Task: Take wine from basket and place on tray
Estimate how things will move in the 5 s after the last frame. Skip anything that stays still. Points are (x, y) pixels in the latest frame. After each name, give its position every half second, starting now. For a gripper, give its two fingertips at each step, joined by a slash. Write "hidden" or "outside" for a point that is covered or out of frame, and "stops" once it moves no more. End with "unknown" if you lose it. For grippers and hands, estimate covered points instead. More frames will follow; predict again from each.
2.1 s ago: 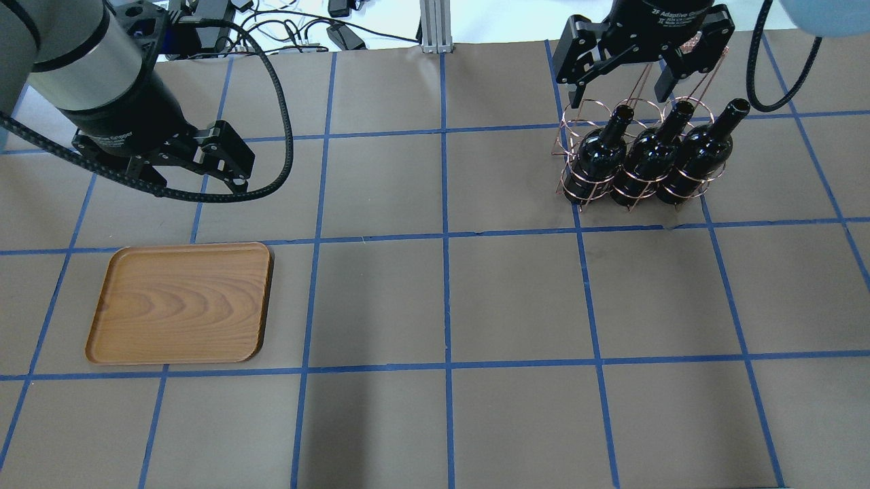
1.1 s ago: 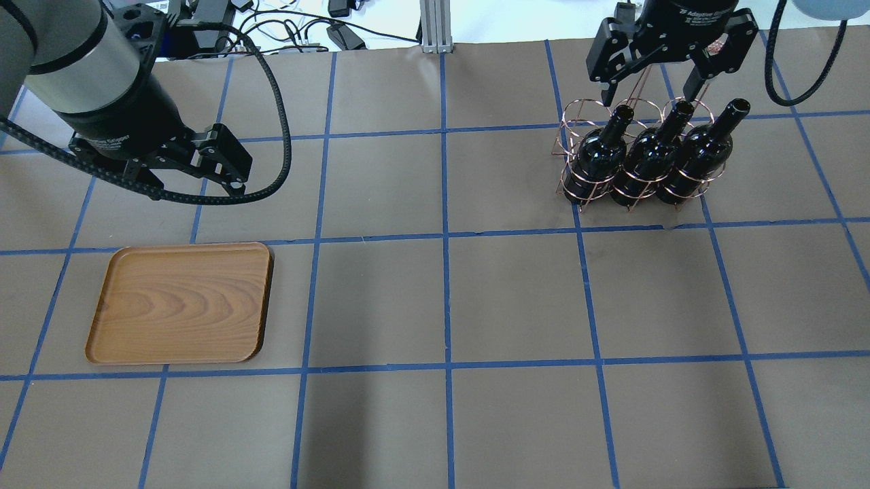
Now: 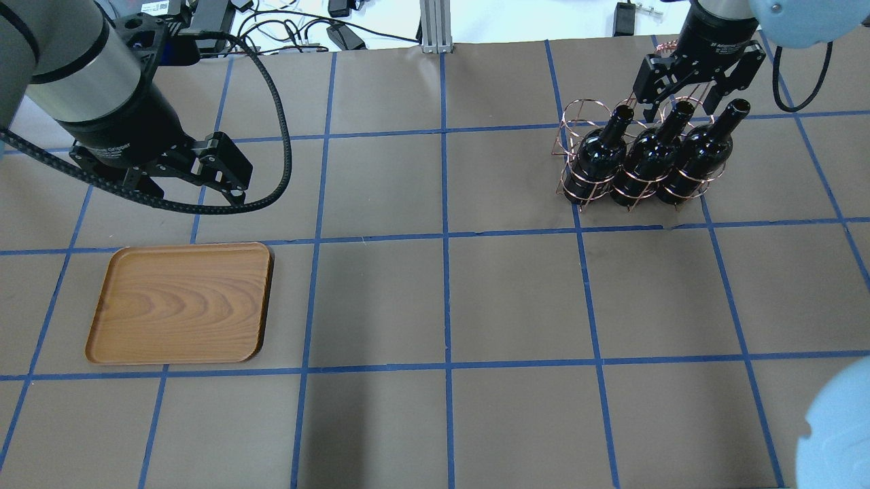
dark wine bottle: (652, 156) (653, 155) (656, 147) (685, 112) (645, 171) (522, 221) (410, 244) (363, 264) (362, 270) stops
robot's left gripper: (163, 201)/(238, 202) (165, 204)/(240, 205) (159, 205)/(235, 207) (157, 203)/(233, 206) (141, 198)/(217, 198) (109, 192)/(185, 191) (85, 196)/(162, 192) (76, 202)/(153, 194) (78, 205)/(153, 198) (94, 202)/(168, 196) (162, 204)/(236, 202)
robot's right gripper: (650, 117)/(707, 109) (655, 123)/(694, 119) (668, 111)/(690, 109) (708, 55)/(734, 51) (674, 126)/(703, 125) (520, 176)/(546, 180) (391, 209)/(412, 218) (342, 232)/(361, 242) (340, 239)/(361, 249) (336, 209)/(395, 228) (440, 150)/(508, 157)

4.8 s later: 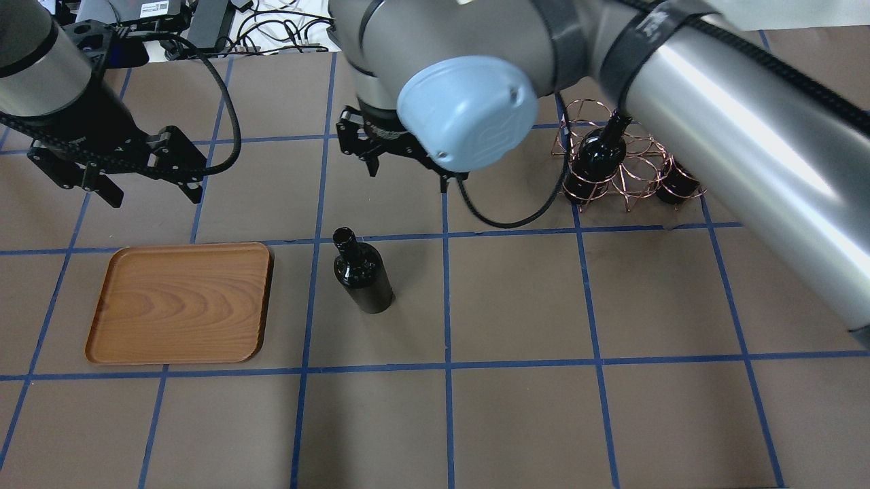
dark wine bottle: (362, 273) (362, 273) (362, 273) (362, 273) (362, 273) (362, 273) (365, 273) (323, 251) (269, 231) (202, 249) (153, 268)
robot's left gripper: (123, 201)/(197, 197) (219, 212)/(291, 215) (292, 231)/(358, 237) (316, 237)/(378, 242) (324, 244)/(378, 251) (334, 248)/(367, 252) (339, 248)/(363, 252) (326, 234)/(348, 238) (231, 196)/(253, 200) (140, 207)/(161, 212) (100, 238)/(120, 243)
robot's right gripper: (381, 172)/(445, 187) (514, 132)/(584, 132) (613, 123)/(685, 120) (621, 127)/(695, 126) (610, 114)/(685, 110) (612, 101)/(690, 97) stops

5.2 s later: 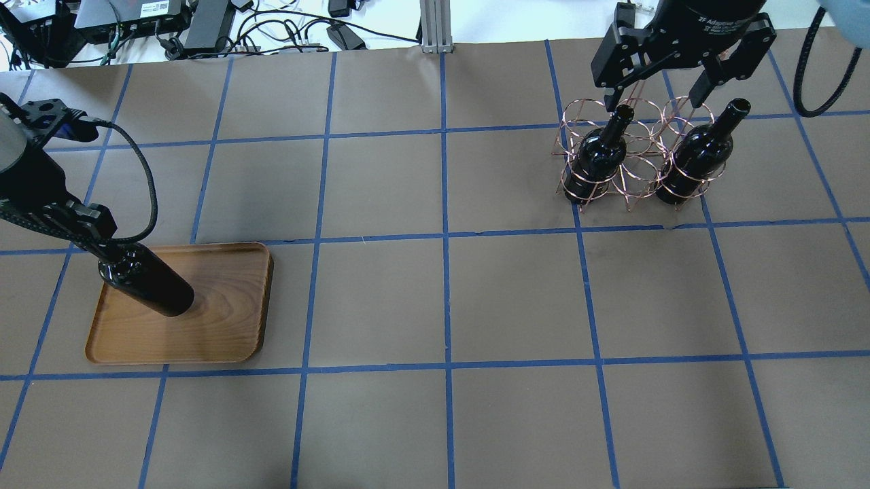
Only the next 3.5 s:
robot's left gripper: (91, 244)/(111, 249) (91, 250)/(110, 254) (87, 248)/(112, 253) (47, 232)/(109, 237) (72, 202)/(146, 201) (170, 199)/(247, 196) (199, 194)/(273, 196) (182, 189)/(255, 193)

